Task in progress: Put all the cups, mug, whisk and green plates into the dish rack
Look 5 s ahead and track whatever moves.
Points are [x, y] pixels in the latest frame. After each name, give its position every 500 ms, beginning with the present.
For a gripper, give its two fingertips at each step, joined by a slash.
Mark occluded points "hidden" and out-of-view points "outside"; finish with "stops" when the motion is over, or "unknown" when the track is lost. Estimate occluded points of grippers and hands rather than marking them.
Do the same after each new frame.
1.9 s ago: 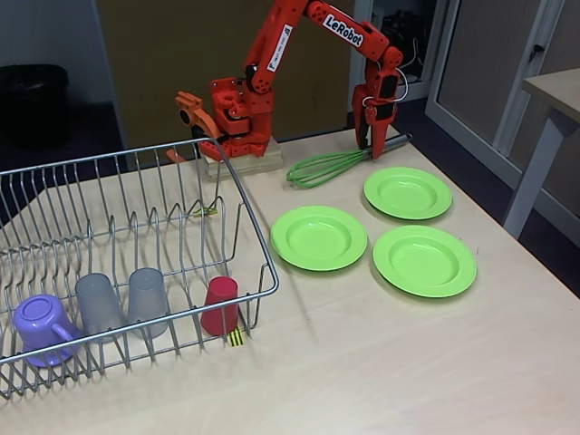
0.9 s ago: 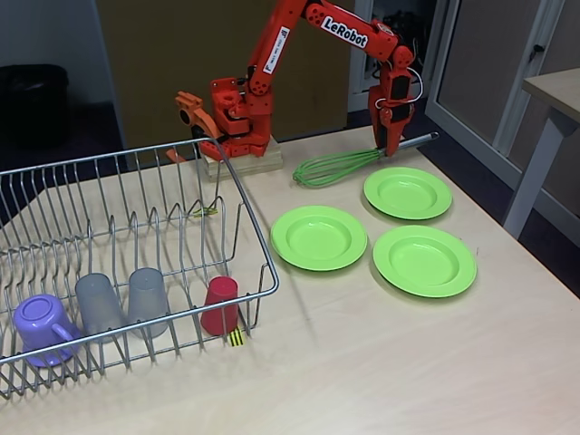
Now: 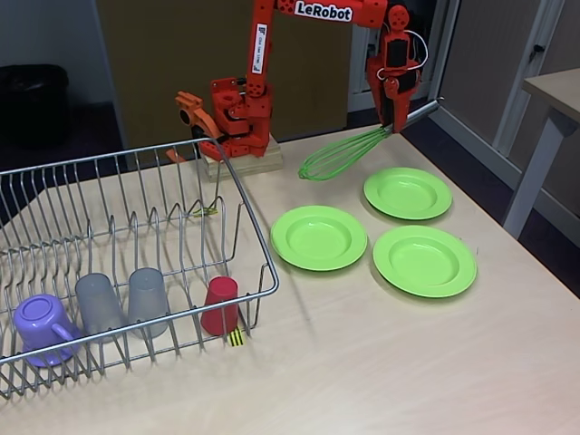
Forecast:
green whisk with metal handle: [371, 140] [286, 157] [200, 173] [119, 197] [82, 241] [94, 274] [109, 301] [111, 306] stops
purple mug: [46, 331] [46, 331] [46, 331] [46, 331] [46, 331] [48, 334] [50, 342] stops
translucent grey cup: [101, 308] [101, 308] [101, 308] [101, 308] [101, 308] [101, 309] [102, 319] [102, 324] stops
translucent grey cup: [148, 304] [148, 304] [148, 304] [148, 304] [148, 304] [148, 305] [150, 314] stops
gripper: [388, 128]/[391, 130] [376, 108]/[380, 109] [283, 120]/[287, 120] [146, 186]/[149, 188] [107, 230]/[108, 233] [120, 263]/[121, 267] [140, 277]/[143, 292] [144, 246]/[150, 268] [217, 175]/[226, 190] [290, 170]/[295, 178] [337, 181]/[339, 196]

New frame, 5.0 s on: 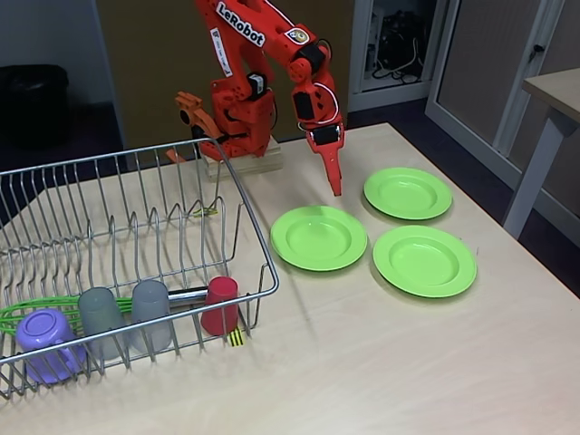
green plate: [319, 237] [319, 237] [319, 241] [317, 242] [316, 244] [329, 236] [343, 216] [354, 196] [327, 176] [246, 181] [146, 204]
gripper: [337, 181]/[339, 196] [332, 204]/[331, 223] [326, 222]/[323, 239] [317, 232]/[314, 240] [308, 238]/[307, 240] [330, 205]/[331, 206] [352, 180]/[352, 180] [355, 159]/[355, 159] [346, 134]/[346, 134] [211, 126]/[211, 126] [133, 163]/[133, 163]

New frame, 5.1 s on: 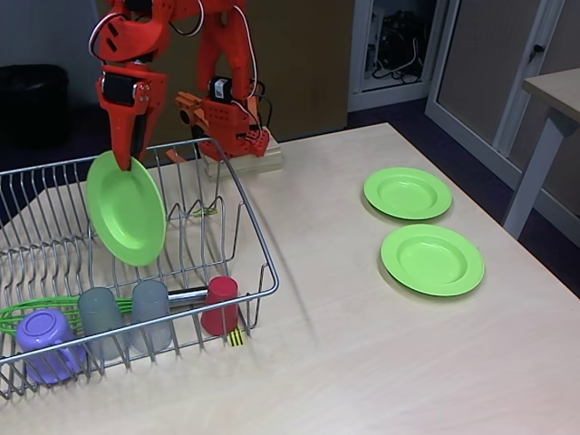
green plate: [126, 208] [114, 233] [100, 234] [103, 233] [105, 226] [108, 219] [105, 232] [88, 236] [88, 236] [100, 233] [102, 233]
gripper: [128, 169]/[128, 169] [107, 189]/[107, 189] [86, 190]/[86, 190] [99, 195]/[99, 195] [129, 192]/[118, 200] [131, 168]/[119, 175] [123, 181]/[111, 190] [102, 194]/[83, 210] [93, 197]/[73, 213] [103, 179]/[83, 196] [152, 151]/[143, 160]

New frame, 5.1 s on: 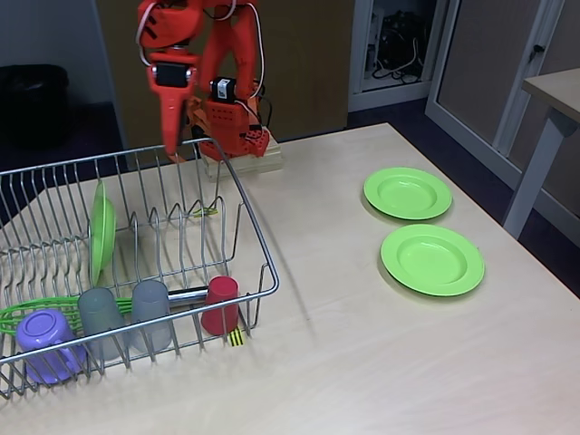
green plate: [432, 260] [432, 260] [433, 261] [436, 262] [437, 265] [432, 266] [422, 250] [421, 226] [407, 219] [391, 204] [352, 179]
gripper: [173, 149]/[166, 158] [333, 170]/[357, 175] [370, 214]/[404, 222] [379, 240]/[408, 252] [371, 252]/[385, 264] [374, 253]/[377, 256] [392, 225]/[395, 226] [400, 192]/[400, 192] [394, 182]/[394, 182] [387, 169]/[387, 169] [367, 132]/[367, 132]

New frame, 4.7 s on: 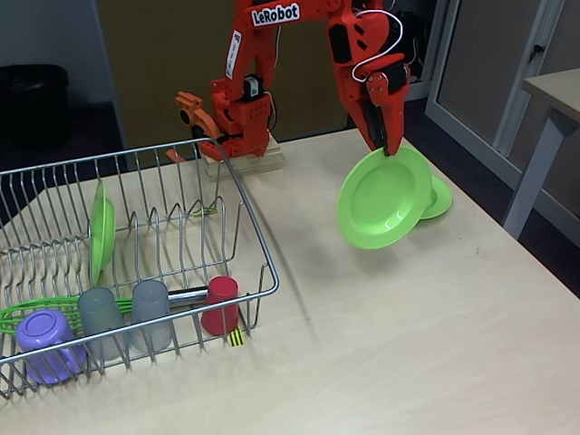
green plate: [384, 198] [323, 163] [232, 167] [167, 180] [149, 194] [129, 209] [123, 230] stops
gripper: [383, 158]/[383, 158] [328, 114]/[328, 114] [215, 114]/[215, 114] [157, 137]/[157, 137] [143, 145]/[143, 145] [118, 161]/[118, 161] [116, 185]/[116, 185] [123, 186]/[114, 187] [208, 175]/[205, 176] [334, 181]/[337, 190] [395, 176]/[385, 200]

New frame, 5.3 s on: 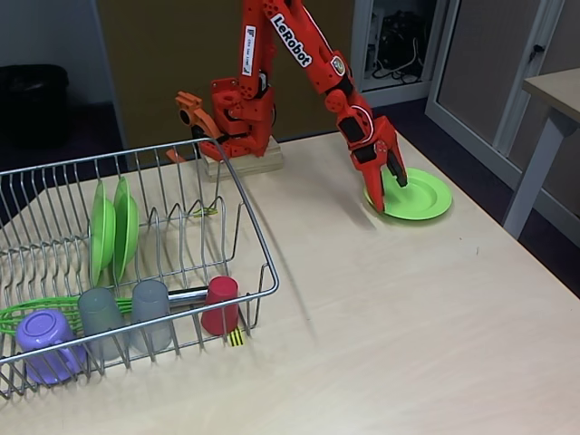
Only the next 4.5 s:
green plate: [408, 193] [408, 193] [409, 193] [410, 194] [408, 191] [388, 179] [369, 166] [349, 157] [324, 153] [282, 119]
gripper: [405, 186]/[391, 213] [404, 200]/[386, 227] [394, 208]/[382, 224] [384, 219]/[375, 236] [374, 230]/[373, 234] [359, 208]/[358, 211] [368, 154]/[368, 154] [360, 136]/[360, 136] [343, 126]/[343, 126] [298, 84]/[298, 84]

